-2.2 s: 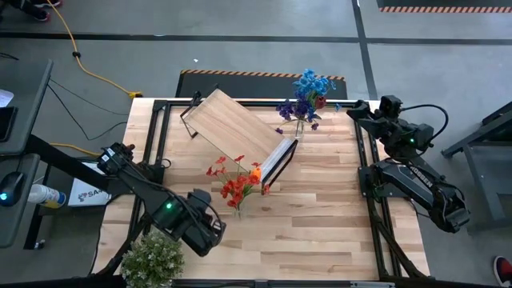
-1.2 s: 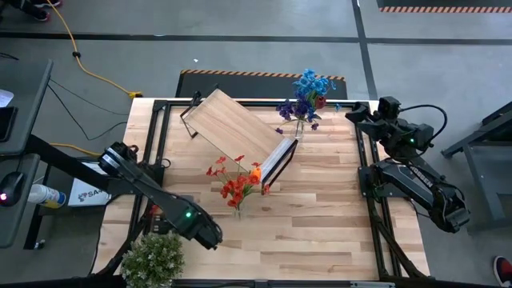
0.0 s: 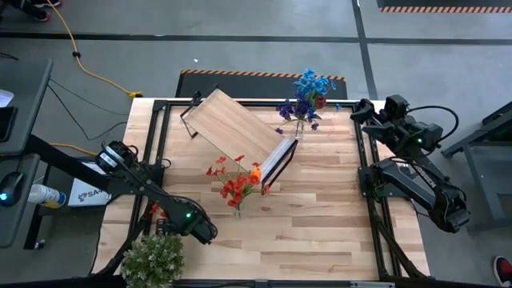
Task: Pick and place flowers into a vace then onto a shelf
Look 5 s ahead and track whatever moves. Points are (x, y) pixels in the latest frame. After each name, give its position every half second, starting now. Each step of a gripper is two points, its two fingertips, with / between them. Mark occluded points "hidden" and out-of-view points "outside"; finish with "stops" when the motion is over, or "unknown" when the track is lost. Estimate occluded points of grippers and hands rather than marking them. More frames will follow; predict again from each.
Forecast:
red flower stem: (166, 222) (166, 222) (166, 222) (166, 222) (166, 222) (166, 222) (166, 222) (169, 222) (175, 222) (181, 221) (186, 216)
robot's left gripper: (172, 234)/(192, 232) (172, 230)/(192, 231) (172, 230)/(192, 231) (173, 229)/(192, 231) (174, 228)/(193, 231) (174, 228)/(193, 231) (175, 227)/(195, 230) (182, 228)/(201, 231) (182, 228)/(201, 231) (183, 227)/(197, 228) (191, 223)/(193, 223)

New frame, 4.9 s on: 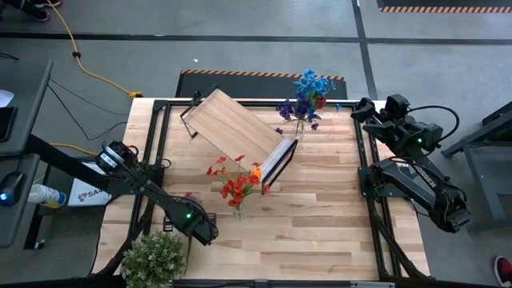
red flower stem: (186, 218) (185, 206) (183, 193) (182, 180) (182, 169) (182, 159) (184, 153) (193, 164) (210, 178) (227, 185) (237, 190)
robot's left gripper: (189, 224)/(194, 224) (192, 216)/(193, 216) (185, 195)/(186, 194) (191, 186)/(192, 185) (188, 180)/(189, 180) (188, 152)/(188, 152) (201, 140)/(202, 141) (199, 187)/(199, 188) (220, 197)/(221, 198) (231, 202)/(232, 203) (242, 202)/(243, 203)

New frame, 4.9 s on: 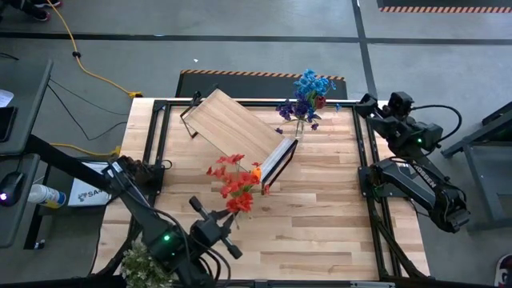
red flower stem: (236, 190) (242, 191) (245, 187) (246, 182) (245, 184) (245, 185) (244, 189) (241, 192) (240, 193) (238, 196) (237, 198)
robot's left gripper: (241, 202)/(242, 203) (248, 203)/(248, 204) (249, 198)/(250, 199) (249, 194)/(250, 195) (248, 197)/(249, 198) (249, 199)/(251, 200) (249, 201)/(250, 202) (248, 203)/(249, 204) (247, 203)/(249, 205) (245, 202)/(250, 207) (243, 201)/(252, 212)

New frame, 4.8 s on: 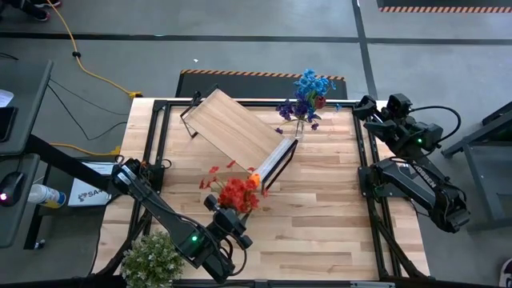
robot's left gripper: (243, 200)/(252, 209) (241, 201)/(253, 215) (234, 219)/(247, 240) (229, 240)/(240, 265) (228, 251)/(237, 277) (229, 254)/(238, 280) (229, 254)/(238, 280) (229, 254)/(238, 280) (228, 257)/(237, 283) stops
robot's right gripper: (363, 125)/(352, 113) (363, 125)/(352, 113) (363, 125)/(352, 113) (363, 124)/(352, 112) (358, 141)/(346, 129) (354, 139)/(342, 129) (373, 136)/(359, 123) (433, 166)/(417, 140) (425, 173)/(413, 146) (390, 135)/(384, 121) (379, 122)/(392, 116)

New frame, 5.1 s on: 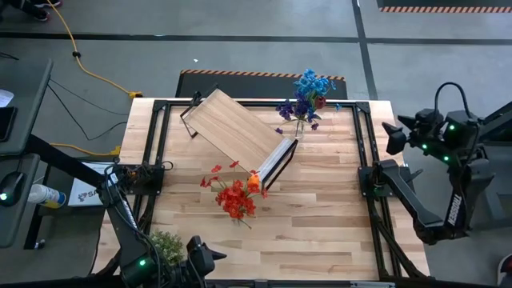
robot's left gripper: (226, 257)/(234, 284) (225, 255)/(234, 281) (225, 254)/(235, 278) (225, 253)/(236, 277) stops
robot's right gripper: (381, 122)/(394, 116) (350, 126)/(359, 121) (334, 130)/(340, 125) (325, 135)/(328, 128) (320, 136)/(324, 127) (315, 133)/(319, 124) (310, 131)/(314, 122) (305, 129)/(309, 120) (301, 126)/(305, 118) stops

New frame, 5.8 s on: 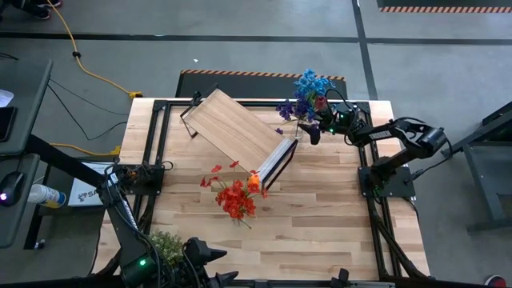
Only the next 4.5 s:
glass vase with blue and purple flowers: (305, 102) (305, 100) (306, 98) (305, 89) (293, 59) (261, 52) (231, 67) (234, 68) (242, 59) (238, 60)
robot's left gripper: (227, 254)/(238, 274) (228, 257)/(239, 276) (228, 257)/(239, 277) (228, 257)/(239, 276) (228, 256)/(239, 276) (228, 257)/(239, 276) (228, 257)/(239, 277) (226, 263)/(237, 283) (218, 276)/outside (218, 276)/outside
robot's right gripper: (297, 124)/(302, 114) (292, 122)/(296, 113) (293, 118)/(296, 113) (292, 110)/(295, 105) (284, 79)/(287, 72) (249, 78)/(250, 70) (226, 96)/(226, 88) (228, 99)/(227, 92) (236, 88)/(235, 81) (228, 90)/(227, 83)

